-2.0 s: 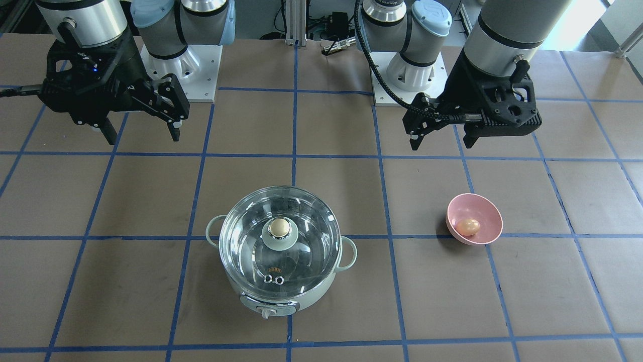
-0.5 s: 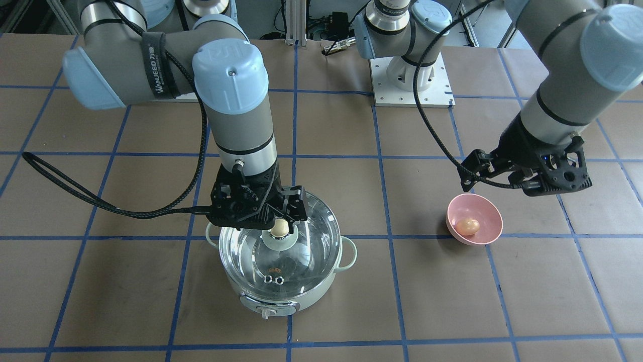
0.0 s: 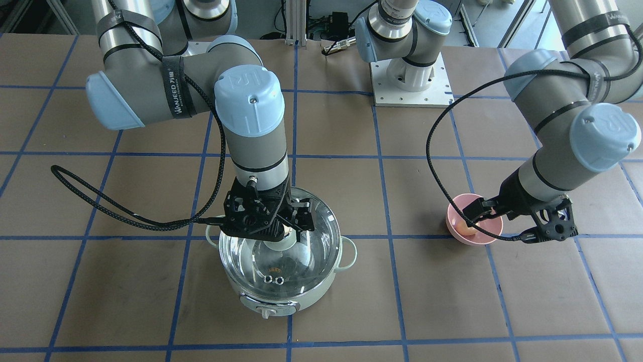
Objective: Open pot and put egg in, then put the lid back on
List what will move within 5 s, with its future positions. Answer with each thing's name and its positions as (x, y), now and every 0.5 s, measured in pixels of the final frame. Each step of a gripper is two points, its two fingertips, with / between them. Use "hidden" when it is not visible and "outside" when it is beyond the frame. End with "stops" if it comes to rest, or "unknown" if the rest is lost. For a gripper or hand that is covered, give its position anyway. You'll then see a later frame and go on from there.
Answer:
glass pot lid: (280, 239) (280, 239) (278, 239) (269, 238) (198, 234) (133, 229) (98, 222) (77, 214) (76, 211) (75, 208) (74, 205)
brown egg: (467, 226) (467, 226) (467, 226) (467, 226) (467, 226) (467, 226) (469, 228) (472, 229) (480, 226) (488, 224) (480, 223)
robot's left gripper: (507, 218)/(471, 224) (492, 213)/(459, 217) (482, 209)/(451, 213) (480, 211)/(450, 215) (488, 214)/(456, 218) (488, 216)/(456, 220) (485, 223)/(455, 226) (483, 225)/(457, 228) (478, 226)/(461, 228) (487, 225)/(470, 228) (492, 223)/(472, 225)
robot's right gripper: (298, 240)/(252, 234) (299, 240)/(257, 234) (291, 237)/(266, 233) (284, 233)/(260, 230) (214, 225)/(186, 224) (143, 222)/(113, 224) (107, 212)/(75, 215) (85, 203)/(53, 205) (82, 192)/(49, 195) stops

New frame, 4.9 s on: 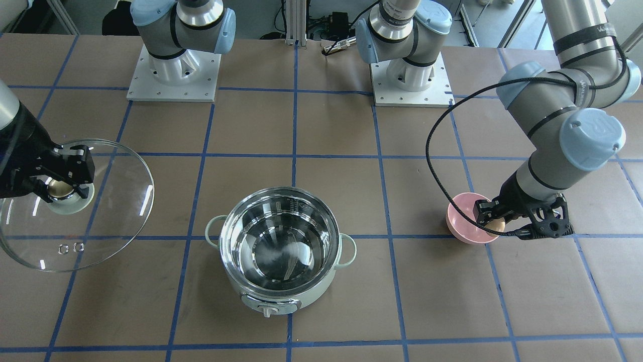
glass pot lid: (74, 205) (74, 206) (74, 206) (74, 207) (74, 207) (74, 207) (74, 207) (75, 207) (93, 209) (162, 218) (232, 228)
brown egg: (494, 222) (436, 224) (377, 226) (326, 235) (286, 246) (275, 254) (272, 259) (269, 259) (269, 259) (280, 260) (291, 262)
robot's left gripper: (499, 222)/(479, 224) (452, 227)/(428, 227) (369, 229)/(344, 225) (309, 238)/(286, 234) (290, 249)/(269, 244) (285, 252)/(266, 246) (286, 253)/(267, 247) (291, 244)/(252, 231) (327, 181)/(282, 169) (418, 129)/(370, 121) (451, 125)/(403, 120)
robot's right gripper: (85, 195)/(53, 198) (84, 195)/(52, 198) (85, 196)/(54, 199) (86, 197)/(54, 200) (86, 197)/(54, 200) (86, 197)/(55, 200) (86, 196)/(54, 200) (85, 196)/(54, 199) (89, 196)/(57, 197) (153, 204)/(123, 203) (255, 221)/(227, 218)

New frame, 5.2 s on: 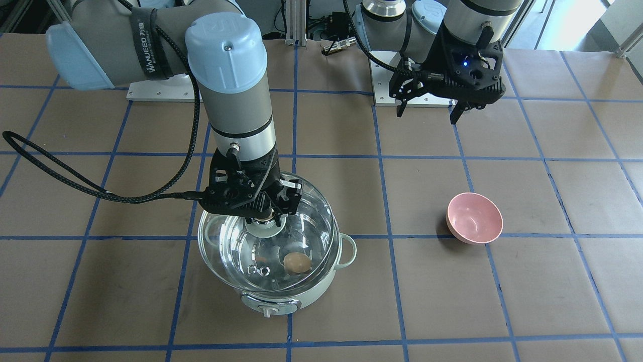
glass pot lid: (266, 233) (271, 234) (276, 235) (278, 236) stops
brown egg: (296, 262) (299, 267) (301, 272) stops
robot's left gripper: (449, 120)/(400, 113) (447, 106)/(397, 99) (450, 105)/(400, 103) stops
robot's right gripper: (278, 224)/(252, 221) (284, 229)/(259, 226) (286, 233)/(262, 230) (289, 233)/(265, 229) (290, 234)/(266, 231) (289, 234)/(266, 231) (290, 234)/(265, 231) (291, 234)/(264, 231) (282, 232)/(252, 230) (210, 198)/(168, 200) (170, 146)/(111, 150)

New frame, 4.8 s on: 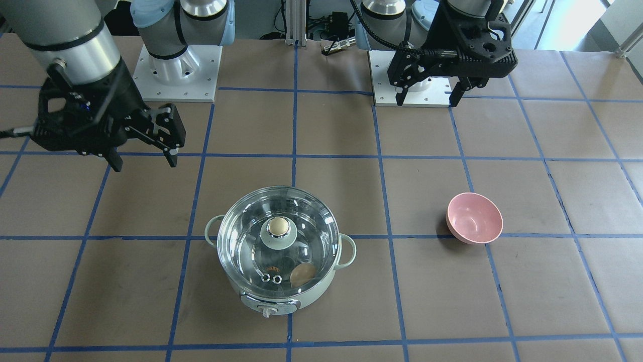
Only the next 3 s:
robot's right gripper: (175, 168)/(127, 171) (173, 139)/(116, 143) (179, 130)/(124, 134) stops

